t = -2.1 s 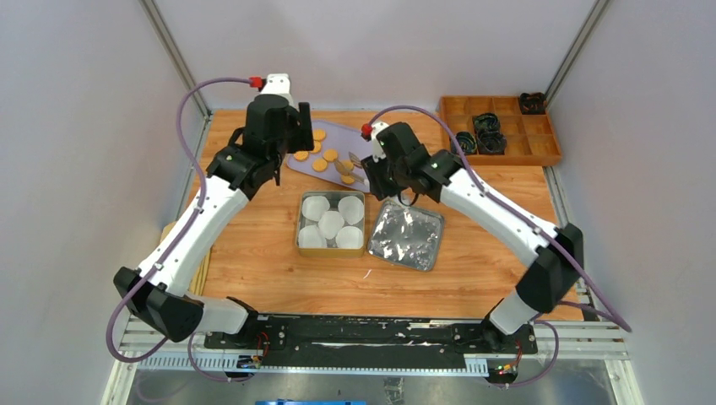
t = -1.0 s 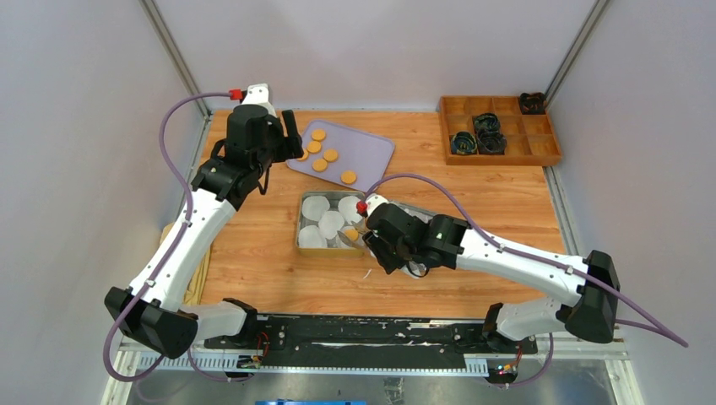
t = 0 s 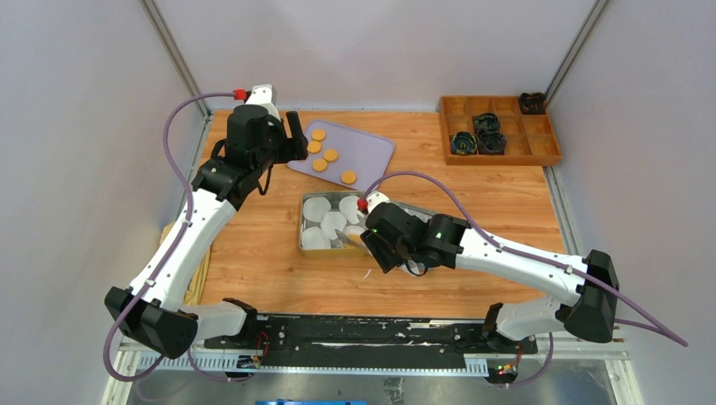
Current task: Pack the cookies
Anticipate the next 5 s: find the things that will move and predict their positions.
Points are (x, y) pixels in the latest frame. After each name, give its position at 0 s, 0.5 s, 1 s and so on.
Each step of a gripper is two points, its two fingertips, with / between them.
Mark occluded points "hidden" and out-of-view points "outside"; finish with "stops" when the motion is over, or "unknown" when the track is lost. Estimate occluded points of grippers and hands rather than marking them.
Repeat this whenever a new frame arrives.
round orange cookie: (330, 156) (330, 156) (330, 156) (330, 156) (331, 154) (333, 152) (333, 150) (331, 168) (324, 223) (320, 238) (315, 238)
metal tongs: (376, 249) (367, 222) (363, 182) (356, 180) (352, 177) (351, 173) (353, 169) (355, 185) (356, 238) (352, 253) (347, 249)
robot's left gripper: (277, 142)/(306, 140) (279, 140)/(308, 138) (269, 135)/(299, 132) (269, 136)/(299, 134) (270, 136)/(300, 134) (270, 136)/(300, 133) (270, 136)/(300, 133) (268, 133)/(298, 130) stops
robot's right gripper: (379, 258)/(394, 246) (371, 225)/(385, 216) (365, 188)/(378, 182) (352, 184)/(363, 178) (354, 187)/(365, 181) (349, 183)/(359, 178) (351, 174)/(362, 168) (361, 184)/(372, 178) (362, 246)/(372, 236) (356, 264)/(365, 254) (350, 260)/(359, 249)

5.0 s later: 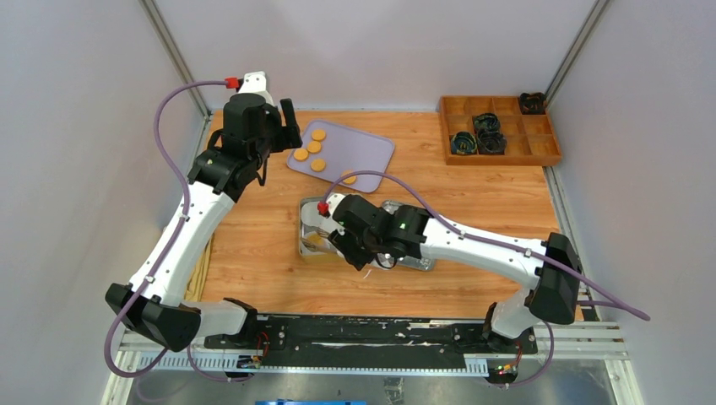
round orange cookie: (318, 164) (318, 164) (318, 164) (318, 164) (318, 164) (319, 162) (320, 161) (323, 161) (331, 164) (337, 162) (332, 220)
metal tongs: (347, 248) (344, 247) (344, 243) (344, 227) (342, 196) (340, 182) (339, 178) (340, 175) (347, 176) (359, 181) (360, 235)
robot's right gripper: (349, 259)/(358, 249) (346, 259)/(355, 249) (344, 260)/(357, 245) (354, 232)/(367, 220) (344, 197)/(356, 188) (342, 189)/(353, 181) (341, 187)/(353, 180) (339, 185)/(350, 179) (347, 183)/(358, 177) (360, 191)/(372, 184) (363, 243)/(373, 233)

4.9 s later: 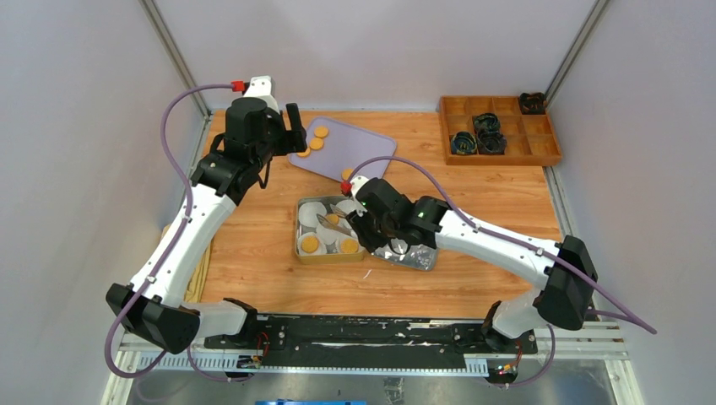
round orange cookie: (332, 219) (333, 228) (330, 230) stops
metal tongs: (360, 235) (358, 239) (350, 239) (358, 213) (355, 180) (340, 167) (337, 166) (335, 162) (337, 167) (352, 163) (365, 183)
robot's right gripper: (361, 241)/(371, 232) (360, 248)/(370, 239) (352, 248)/(366, 235) (358, 231)/(371, 220) (364, 180)/(377, 173) (344, 175)/(356, 168) (339, 176)/(350, 171) (334, 172)/(344, 167) (335, 173)/(345, 169) (348, 170)/(358, 165) (372, 195)/(382, 190)

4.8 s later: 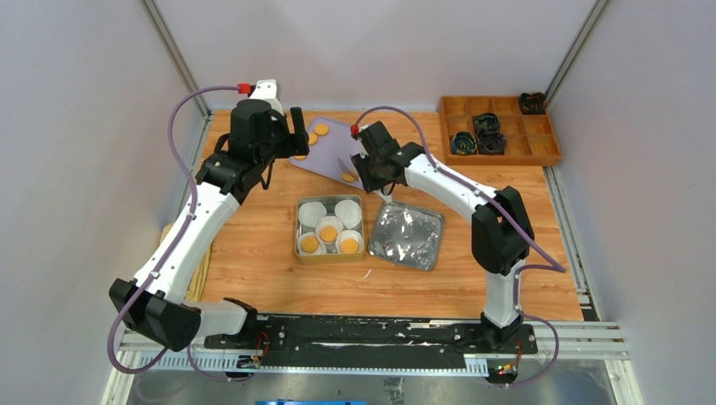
robot's right gripper: (366, 186)/(376, 182) (371, 201)/(381, 196) (368, 207)/(382, 201) (374, 201)/(386, 196) (370, 193)/(381, 188) (369, 200)/(382, 194) (367, 201)/(383, 195) (362, 194)/(378, 189) (363, 193)/(379, 188) (368, 198)/(381, 194) (369, 188)/(381, 184)

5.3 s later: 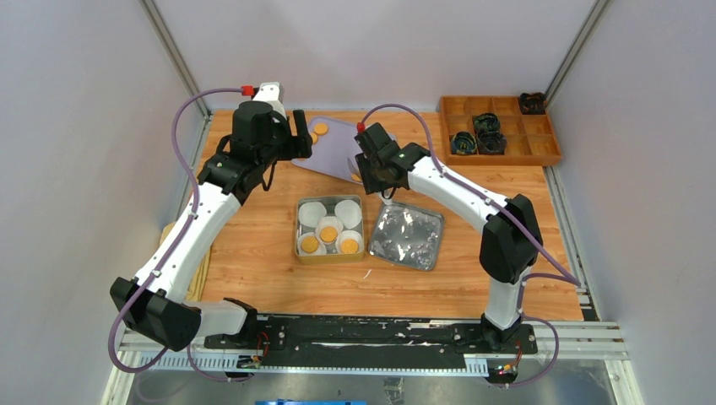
round orange cookie: (358, 176) (359, 176) hidden hidden (358, 170) (348, 187) (354, 207) (354, 209) (353, 212) stops
metal tongs: (369, 180) (369, 182) (368, 186) (369, 182) (370, 183) (371, 204) (376, 220) (374, 220) (360, 201) (344, 182) (331, 168)
robot's left gripper: (281, 140)/(311, 138) (281, 139)/(311, 138) (281, 139)/(311, 139) (281, 140)/(311, 139) (281, 141)/(311, 140) (277, 140)/(307, 138) (276, 140)/(307, 138) (277, 140)/(307, 138) (278, 141)/(308, 139) (251, 126)/(282, 119) (239, 126)/(269, 115)
robot's right gripper: (370, 188)/(381, 184) (371, 191)/(382, 188) (369, 195)/(384, 190) (371, 196)/(379, 194) (372, 187)/(381, 184) (372, 212)/(382, 207) (375, 230)/(384, 225) (373, 231)/(385, 224) (371, 224)/(384, 217) (349, 190)/(361, 184) (331, 176)/(342, 170)

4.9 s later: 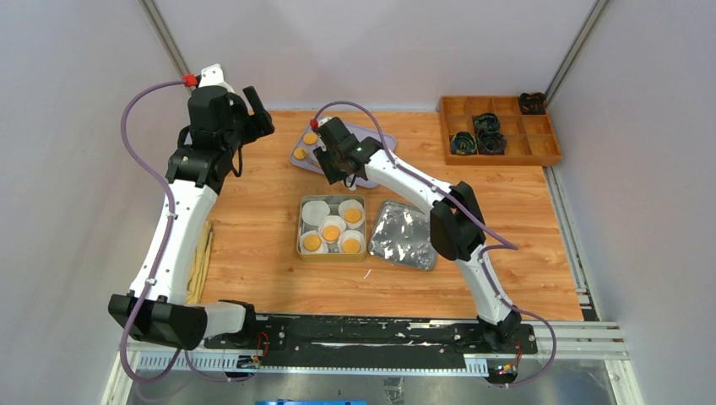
round orange cookie: (300, 153) (301, 152) (303, 152) (316, 161) (317, 196) (317, 208) stops
metal tongs: (332, 168) (322, 172) (323, 174) (339, 179) (347, 211) (346, 220) (342, 216) (343, 214) (348, 206) (374, 177) (406, 160)
robot's left gripper: (239, 126)/(269, 115) (240, 126)/(270, 116) (242, 128)/(271, 118) (245, 129)/(273, 119) (253, 136)/(280, 127) (254, 137)/(281, 127) (254, 137)/(281, 127) (256, 137)/(283, 127) (259, 136)/(286, 128) stops
robot's right gripper: (331, 176)/(342, 170) (323, 182)/(336, 175) (325, 185)/(334, 180) (344, 181)/(354, 176) (351, 223)/(360, 216) (350, 232)/(358, 225) (343, 226)/(352, 218) (343, 228)/(353, 219) (348, 221)/(352, 218) (376, 182)/(381, 180) (411, 163)/(416, 162)

